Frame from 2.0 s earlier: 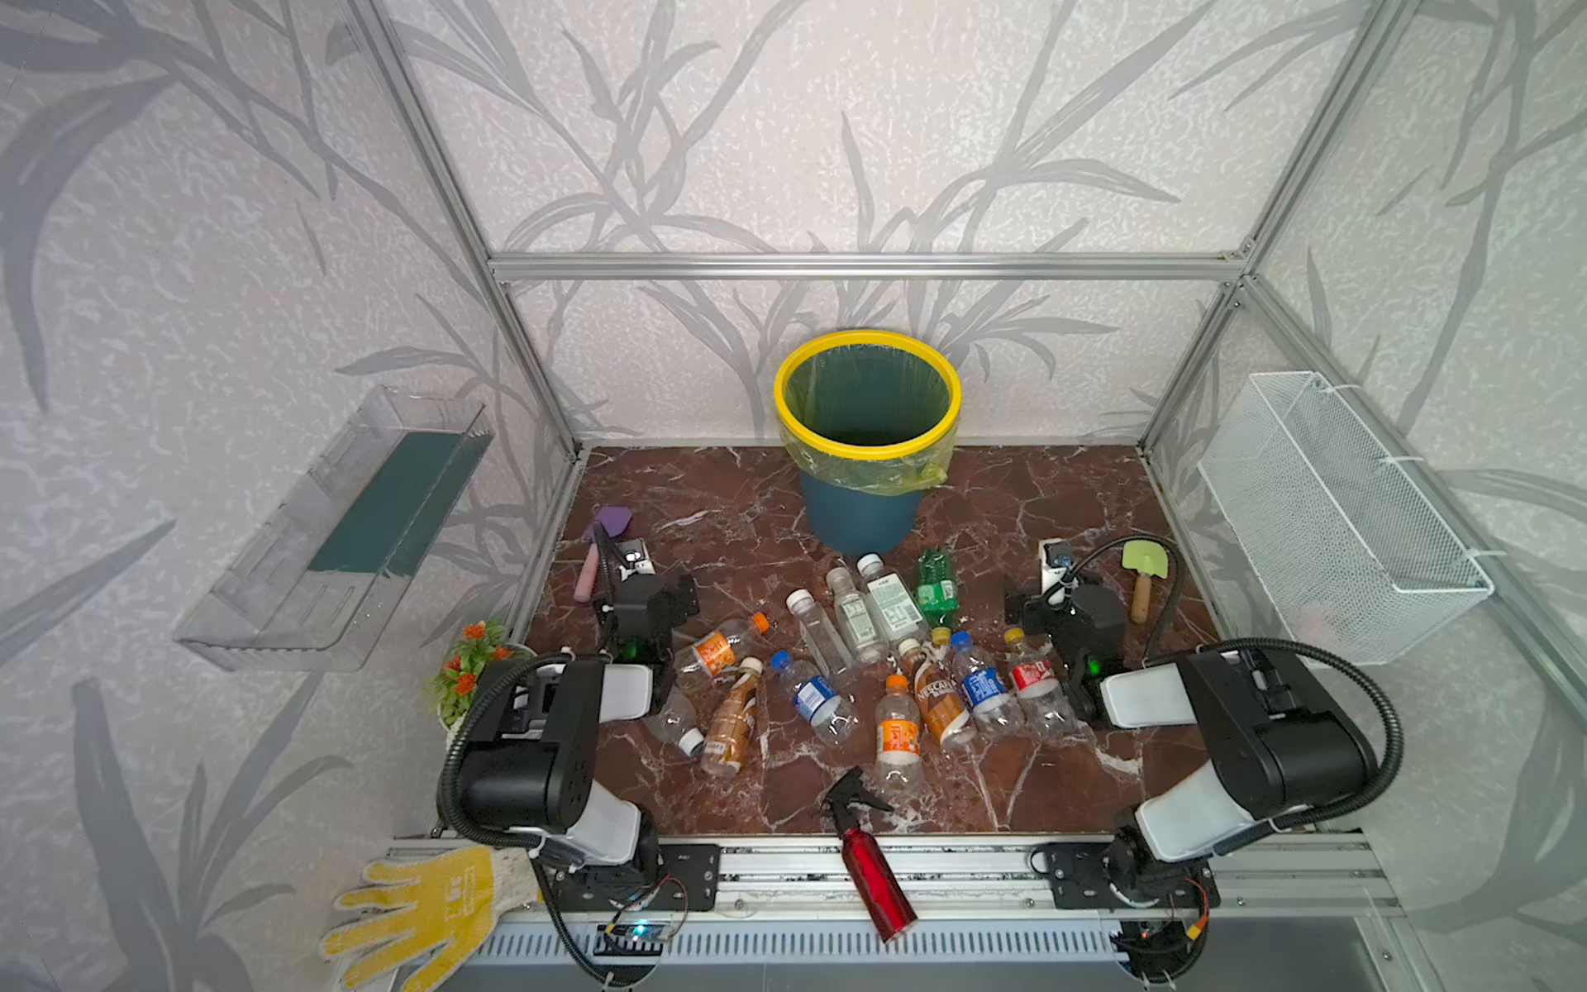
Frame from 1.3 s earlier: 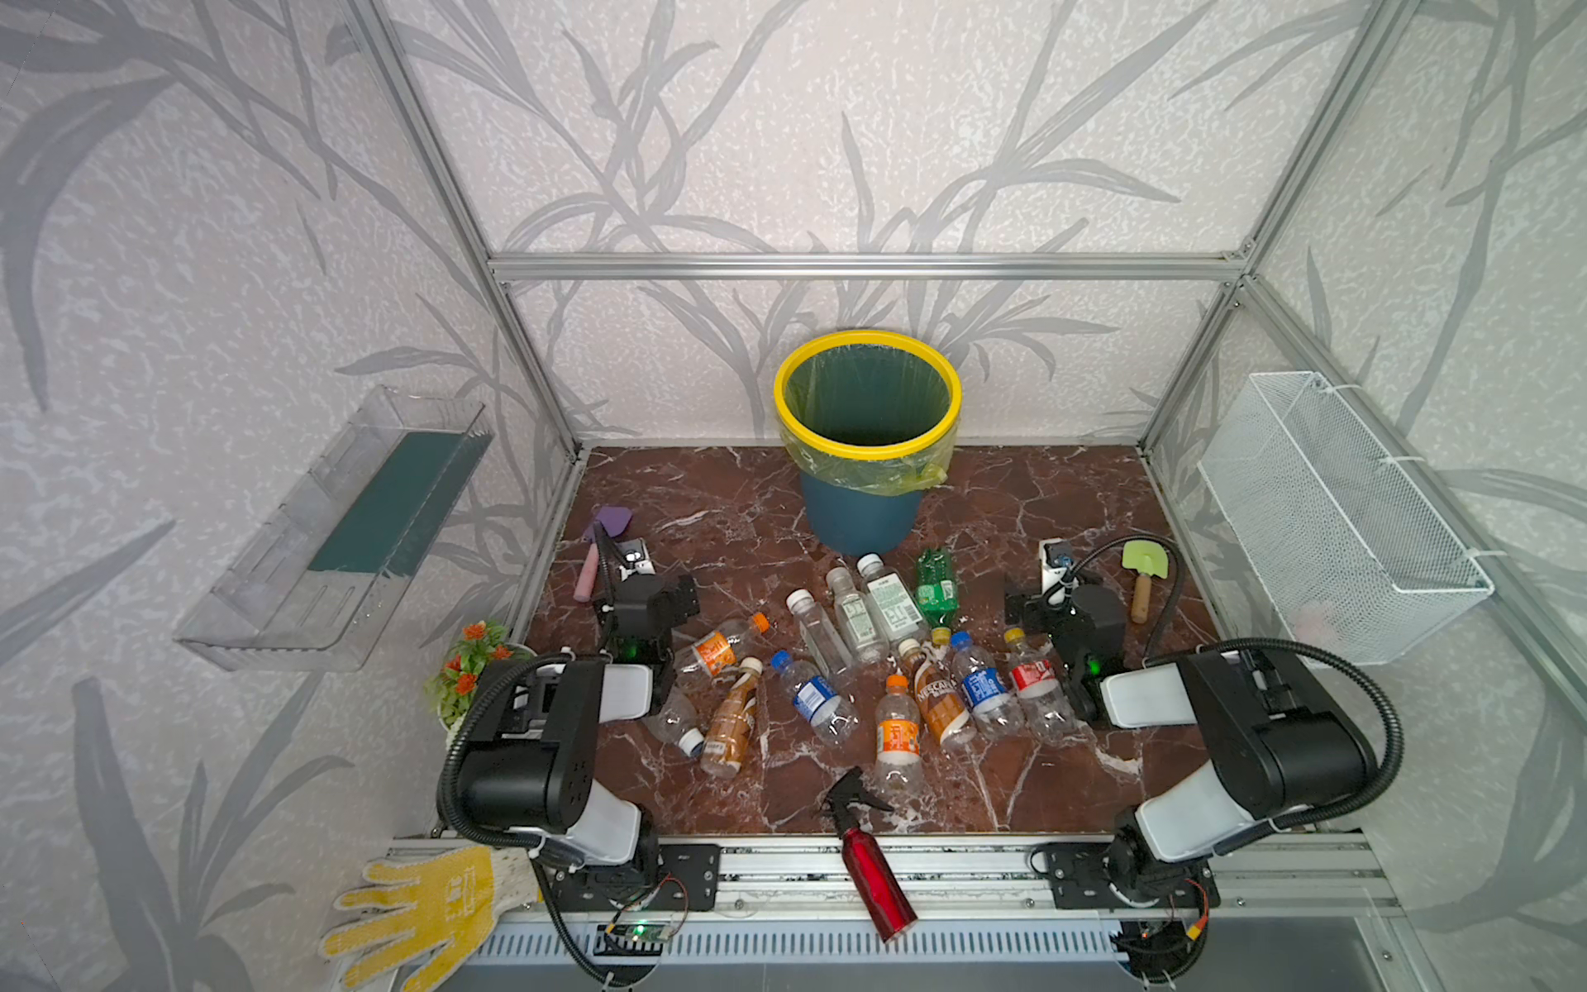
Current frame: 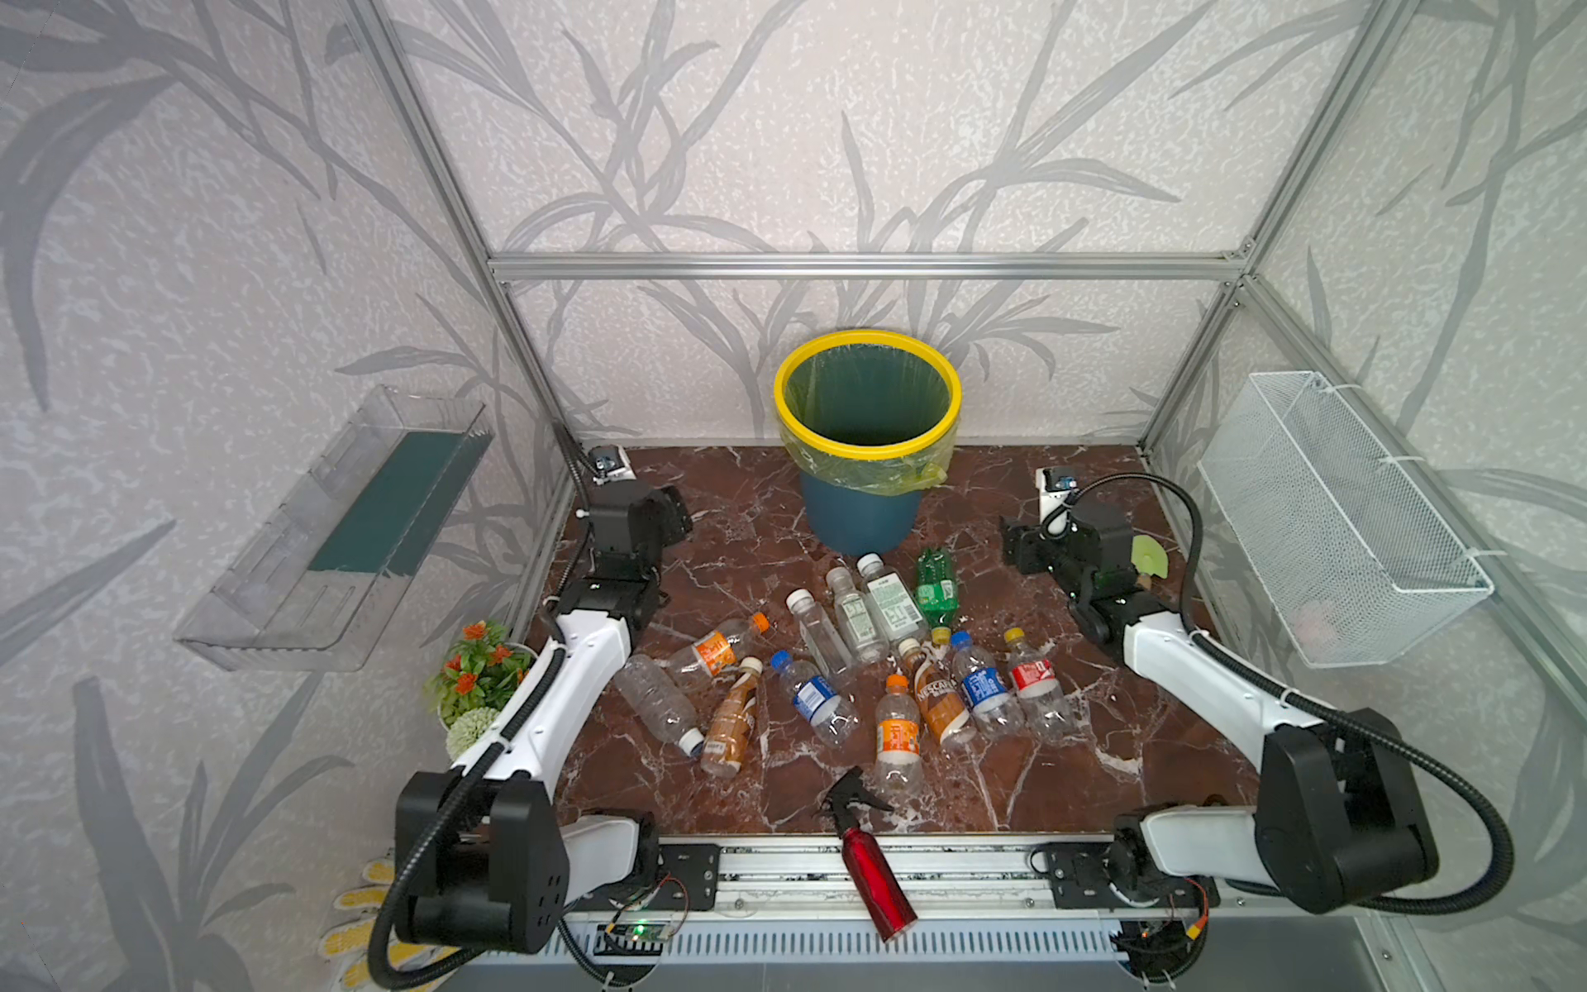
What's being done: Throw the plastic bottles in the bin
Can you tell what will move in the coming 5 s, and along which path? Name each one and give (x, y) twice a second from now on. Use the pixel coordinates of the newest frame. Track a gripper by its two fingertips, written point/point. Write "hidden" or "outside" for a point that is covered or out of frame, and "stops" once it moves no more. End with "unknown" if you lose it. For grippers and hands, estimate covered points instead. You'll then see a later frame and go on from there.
green bottle: (937, 593) (937, 592) (935, 590) (933, 584) (971, 562) (958, 496) (848, 373) hidden hidden hidden hidden
robot's left gripper: (619, 505)/(670, 488) (694, 539)/(742, 541) (709, 547)/(754, 551) (710, 549)/(755, 552) (710, 550)/(755, 553) (712, 560)/(755, 561) (678, 616)/(731, 604) (689, 608)/(744, 617) (700, 638)/(749, 664) (696, 639)/(737, 668) (708, 630)/(736, 648)
robot's right gripper: (998, 521)/(1048, 513) (930, 589)/(973, 584) (914, 584)/(949, 584) (923, 571)/(943, 572) (948, 564)/(969, 565) (1032, 503)/(1059, 498) (884, 346)/(943, 330) (999, 435)/(1066, 425) (1020, 534)/(1079, 538) (1017, 552)/(1072, 558) (1013, 550)/(1065, 558)

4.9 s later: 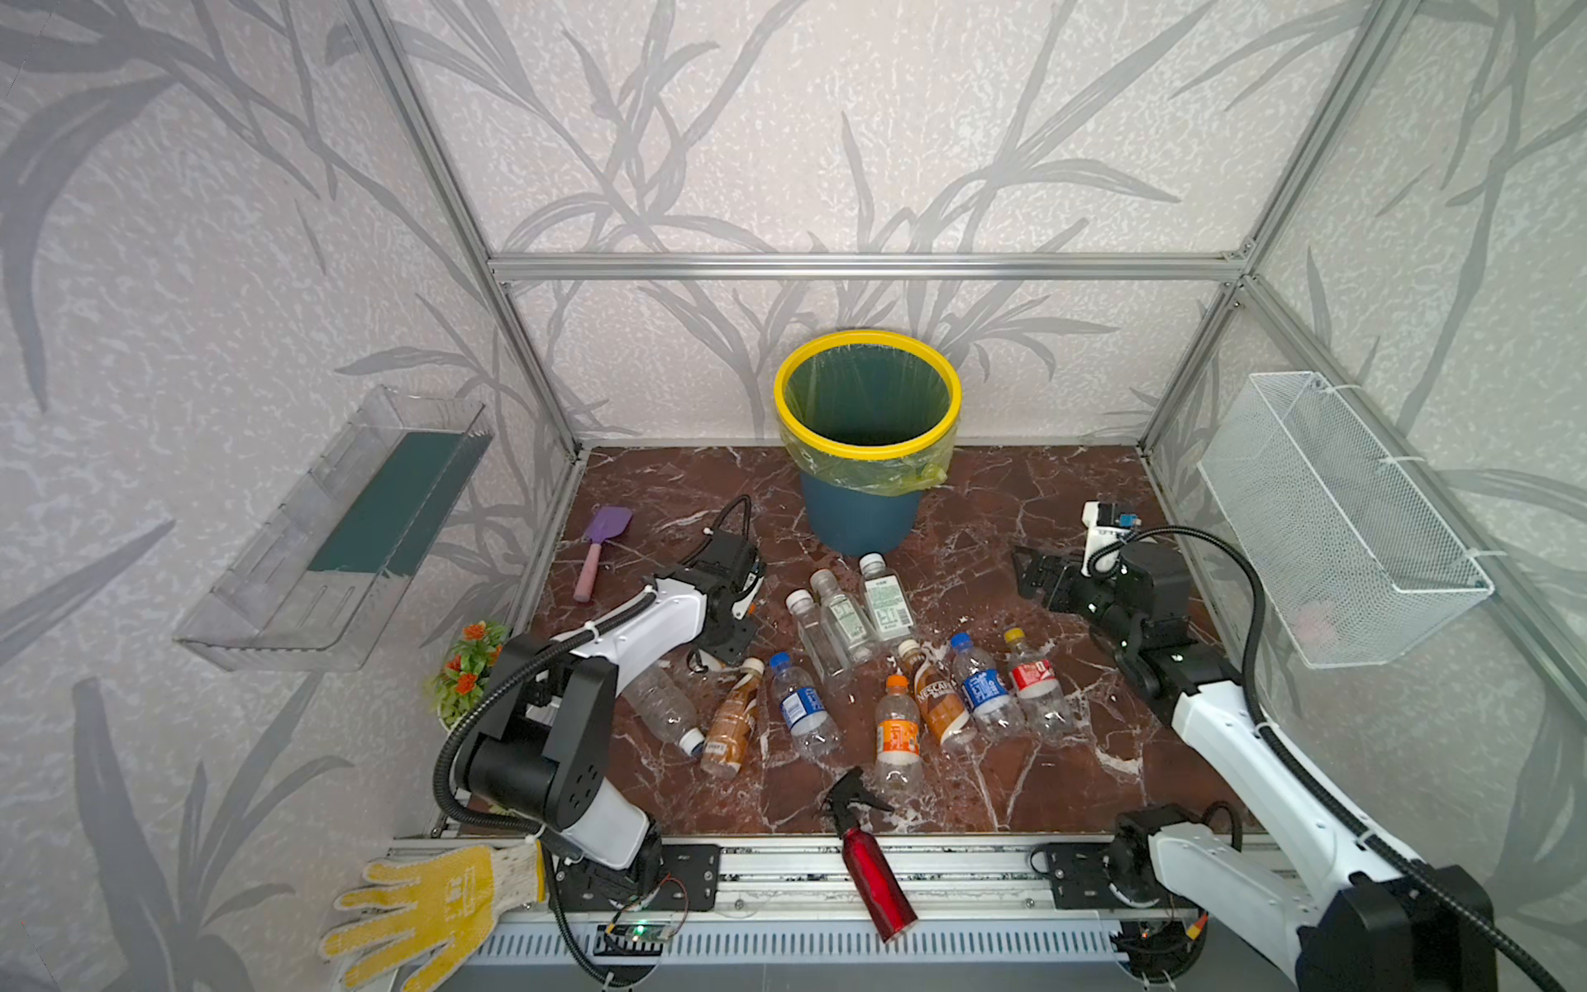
orange-capped bottle: (719, 640) (719, 640) (719, 637) (697, 560) (779, 298) hidden hidden hidden hidden hidden hidden
square bottle with pale label: (885, 600) (885, 600) (885, 600) (885, 600) (885, 600) (885, 600) (885, 600) (886, 600) (891, 598) (897, 596) (919, 587)
robot's left gripper: (707, 631)/(736, 649) (703, 637)/(740, 660) (708, 626)/(733, 639) (690, 561)/(720, 571) (769, 284)/(816, 310) (727, 385)/(798, 410) (640, 562)/(707, 562) (640, 561)/(703, 555) (644, 563)/(704, 556) stops
robot's right gripper: (1013, 550)/(1066, 557) (1012, 551)/(1064, 559) (1015, 554)/(1067, 563) (1013, 567)/(1066, 576) (1019, 563)/(1070, 571) (1006, 570)/(1055, 578) (899, 575)/(953, 562) (872, 595)/(922, 580) (866, 606)/(914, 590) (887, 609)/(923, 595) (904, 607)/(939, 594)

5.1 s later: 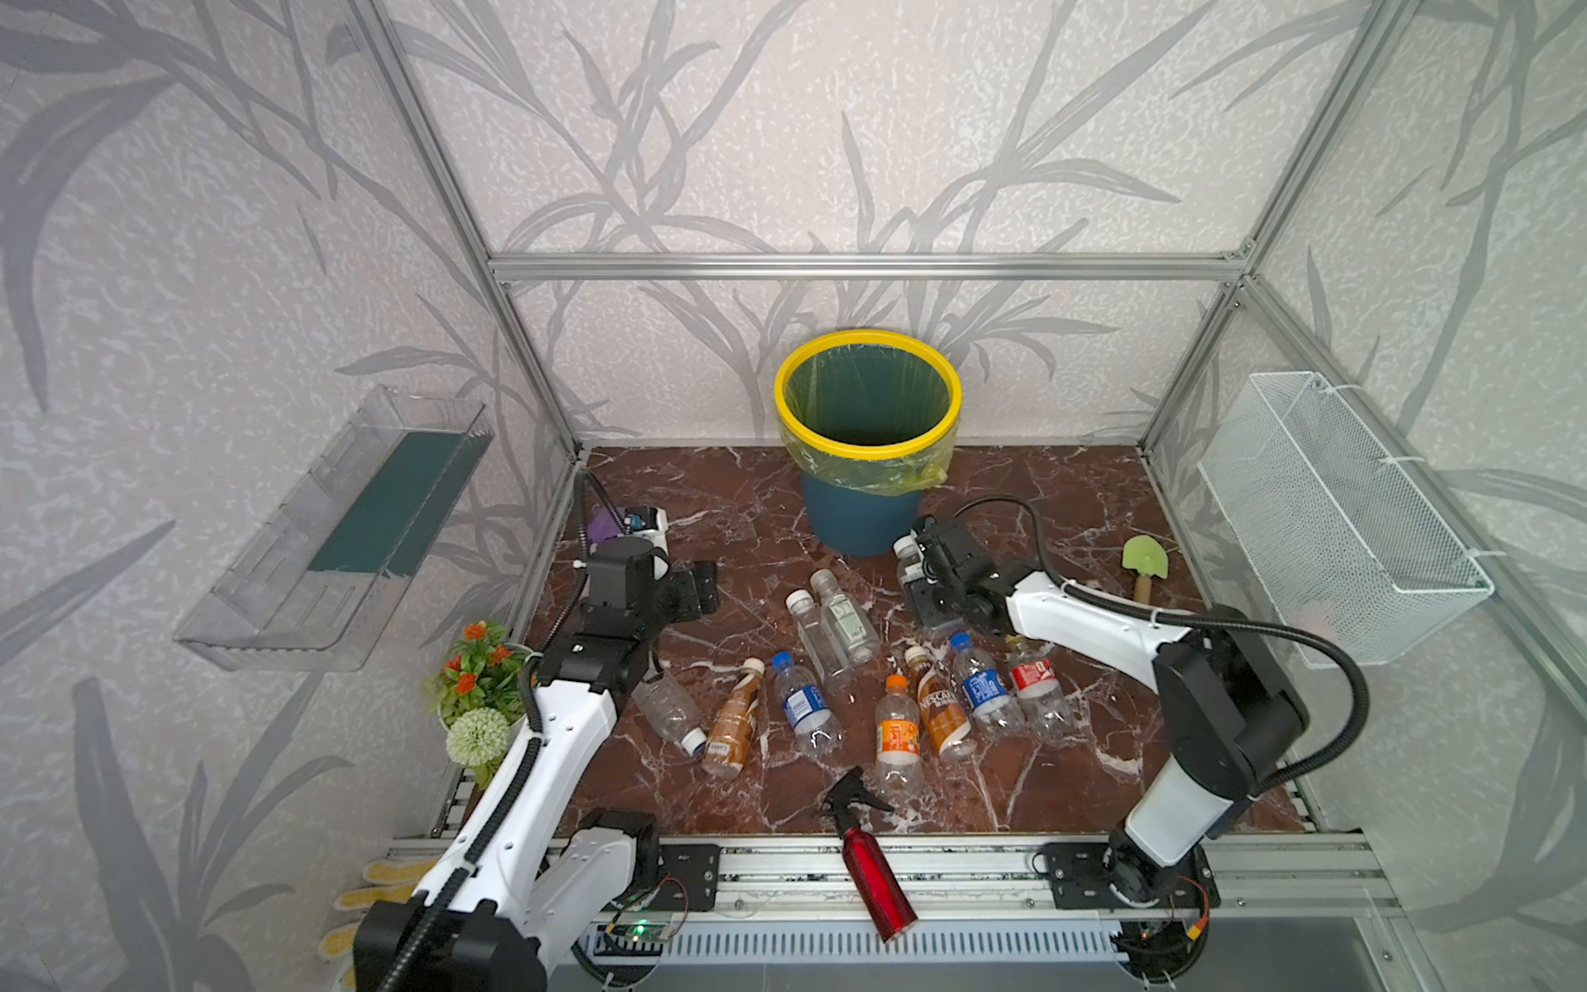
square bottle with pale label: (925, 585) (1017, 558) (939, 397) (838, 441) hidden hidden hidden hidden hidden hidden hidden
clear round bottle: (667, 704) (667, 704) (667, 704) (672, 707) (674, 707) (677, 704) (679, 702) (679, 692) (647, 600) (722, 434) (883, 417)
robot's left gripper: (656, 572)/(712, 565) (665, 569)/(720, 564) (675, 568)/(728, 564) (618, 628)/(680, 594) (625, 715)/(672, 667) (632, 719)/(675, 672) (642, 714)/(676, 683) (644, 696)/(674, 672) (636, 599)/(669, 586) (714, 417)/(749, 427) (793, 288)/(859, 298)
robot's right gripper: (913, 598)/(949, 586) (995, 571)/(1039, 563) (986, 502)/(1033, 485) (899, 416)/(962, 396) (969, 505)/(1033, 494) (972, 534)/(1034, 526) (975, 537)/(1035, 533) (978, 542)/(1037, 539) (980, 556)/(1037, 553) (984, 582)/(1040, 583) (977, 593)/(1031, 594)

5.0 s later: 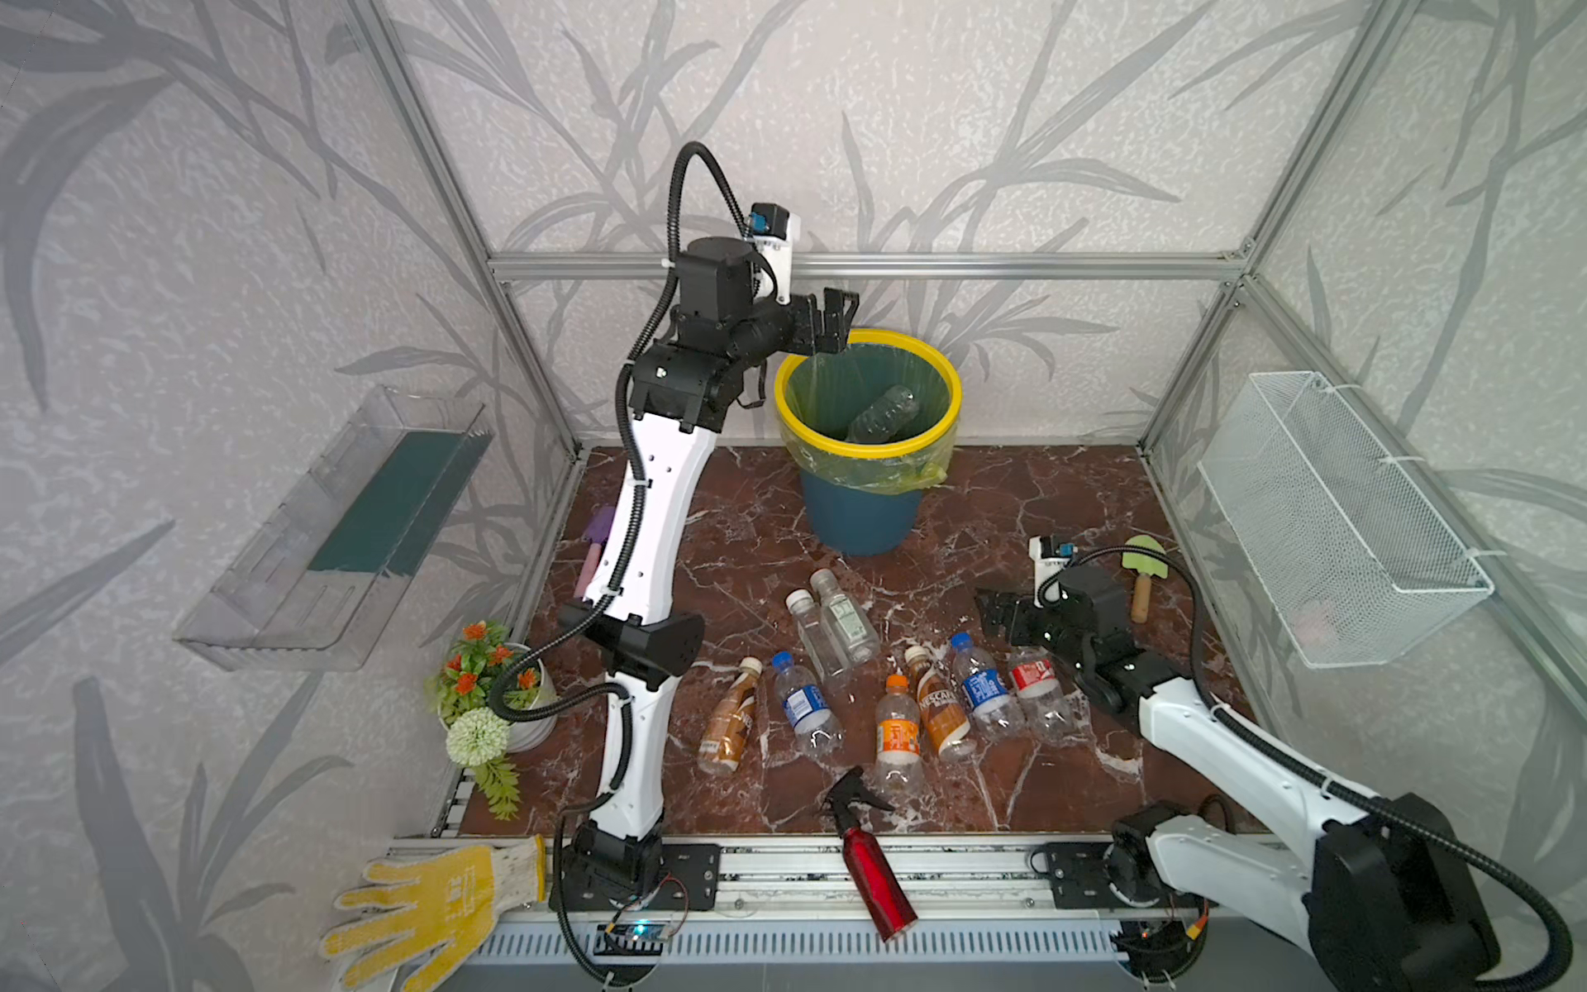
clear bottle with green-white label: (846, 618) (846, 618) (846, 618) (846, 618) (846, 618) (846, 618) (864, 603) (930, 578) (1054, 558) (920, 322) (866, 428)
robot's left gripper: (793, 288)/(859, 298) (651, 495)/(728, 504) (634, 577)/(707, 576) (637, 584)/(704, 583) (638, 585)/(705, 583) (642, 586)/(707, 584) (651, 588)/(713, 587) (688, 592)/(739, 588) (721, 588)/(769, 587) (733, 590)/(781, 587) (704, 625)/(759, 615)
robot's right gripper: (977, 593)/(1031, 594) (950, 580)/(1004, 572) (851, 614)/(898, 586) (834, 633)/(874, 603) (834, 634)/(870, 606) (839, 632)/(867, 610) (856, 625)/(882, 607) (922, 603)/(954, 587) (1028, 576)/(1070, 563) (914, 333)/(988, 307) (980, 476)/(1045, 460)

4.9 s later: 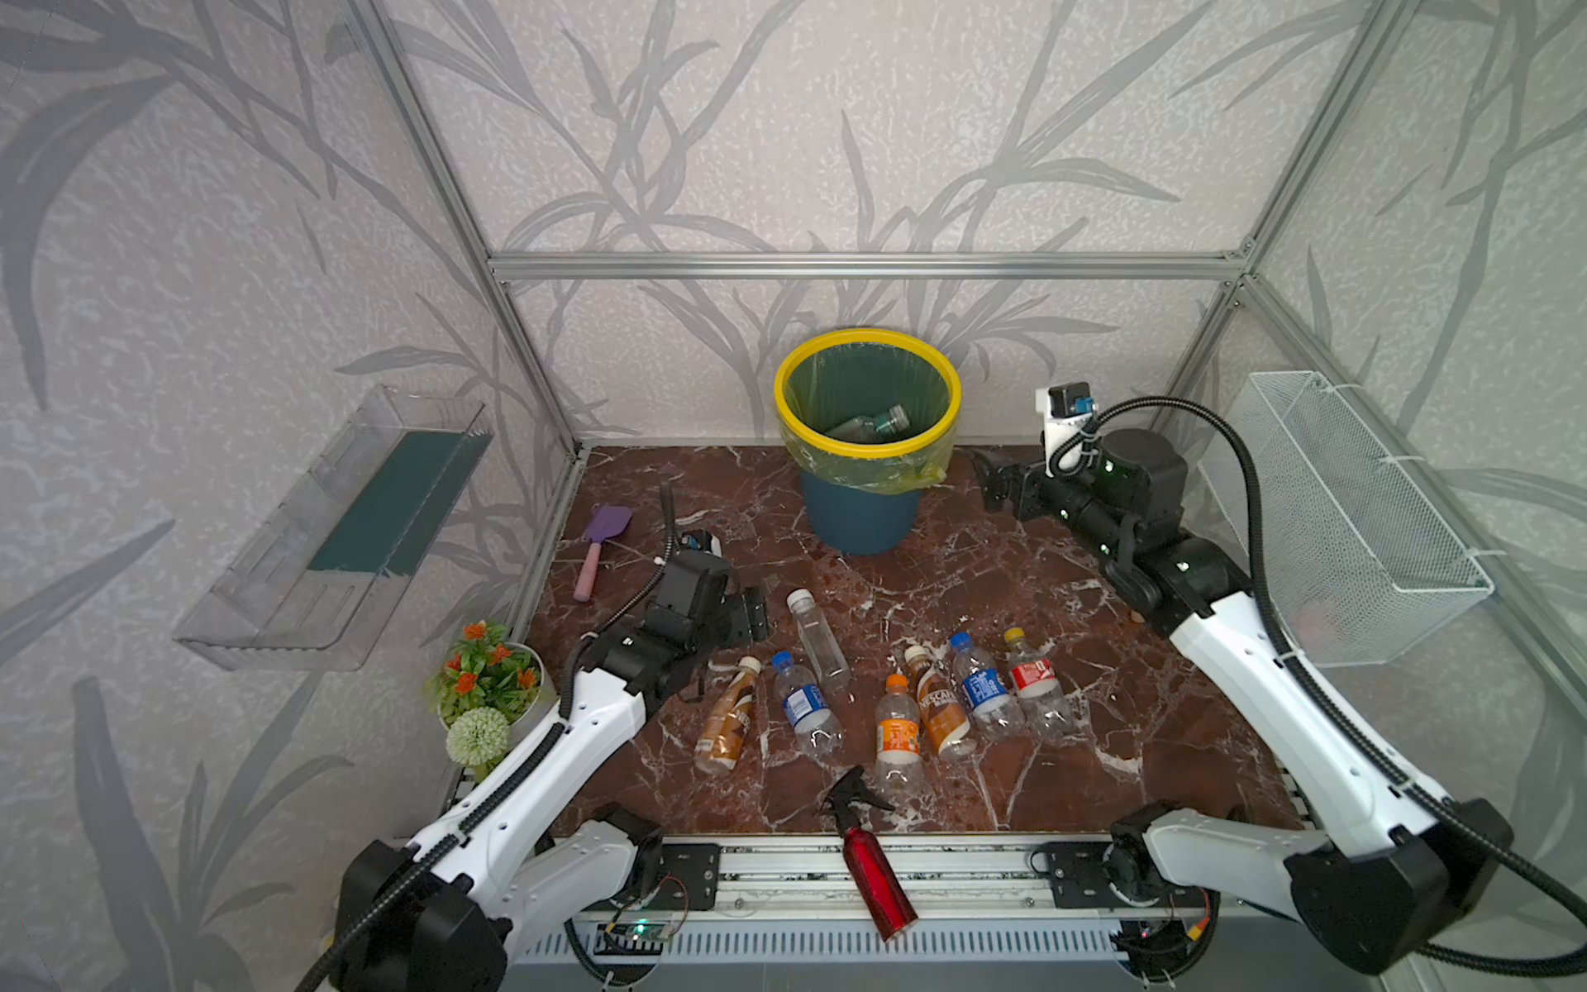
brown-label bottle: (724, 719) (724, 719) (726, 719) (734, 719) (731, 719) (719, 640) (774, 412) (870, 419) (881, 425) stops
robot's left gripper: (708, 611)/(763, 603) (690, 684)/(742, 665) (701, 717)/(750, 697) (710, 734)/(754, 721) (713, 727)/(747, 718) (703, 648)/(738, 645) (760, 413)/(801, 423) (775, 305)/(845, 315) (680, 452)/(754, 466) (645, 549)/(719, 554) (628, 580)/(700, 567)
robot's right gripper: (973, 454)/(1038, 437) (974, 544)/(1032, 538) (970, 550)/(1026, 546) (968, 550)/(1024, 547) (968, 565)/(1024, 562) (968, 572)/(1023, 570) (959, 582)/(1010, 582) (960, 584)/(1010, 584) (946, 583)/(998, 577) (848, 618)/(899, 594) (794, 645)/(835, 619)

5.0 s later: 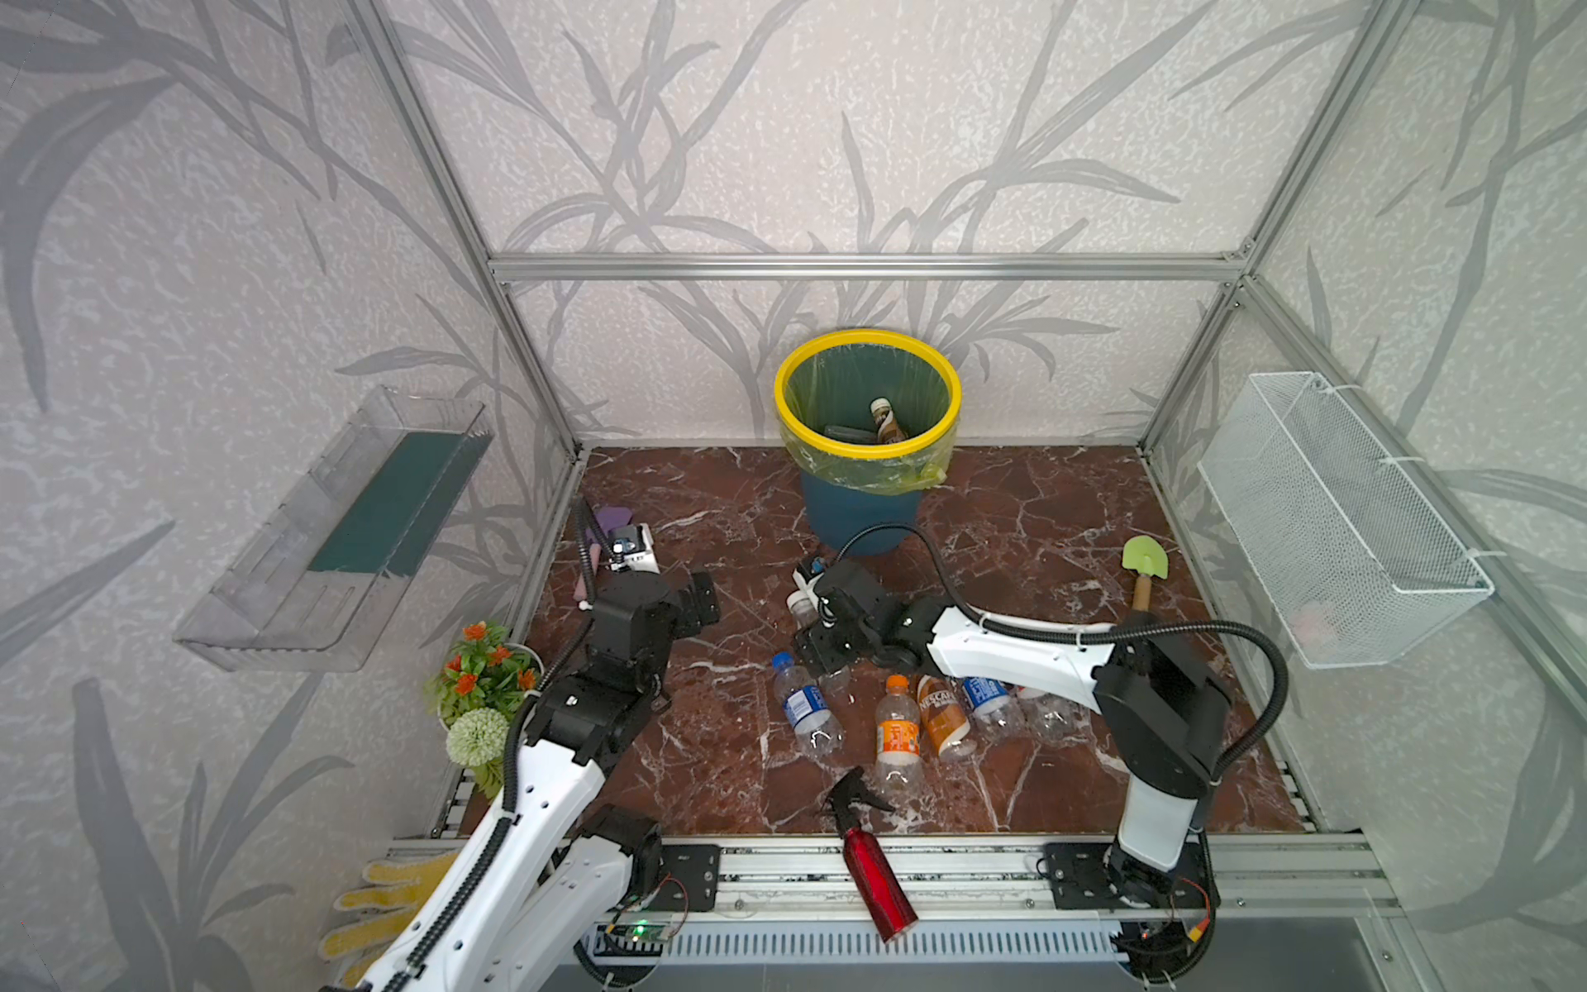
clear square bottle: (818, 640) (818, 640) (822, 642) (865, 607) (952, 559) (980, 503) (826, 429) stops
robot's left gripper: (628, 580)/(700, 567) (628, 582)/(700, 568) (629, 582)/(701, 568) (634, 584)/(705, 570) (659, 584)/(725, 575) (681, 600)/(737, 588) (698, 636)/(753, 626) (742, 679)/(796, 669) (751, 700)/(805, 683) (774, 701)/(829, 683) (773, 711)/(816, 697)
robot's right gripper: (794, 645)/(835, 619) (794, 640)/(825, 621) (806, 639)/(825, 628) (845, 606)/(865, 595) (987, 595)/(1011, 585) (977, 392)/(1009, 381) (915, 435)/(980, 410) (979, 581)/(1041, 572) (982, 601)/(1042, 598) stops

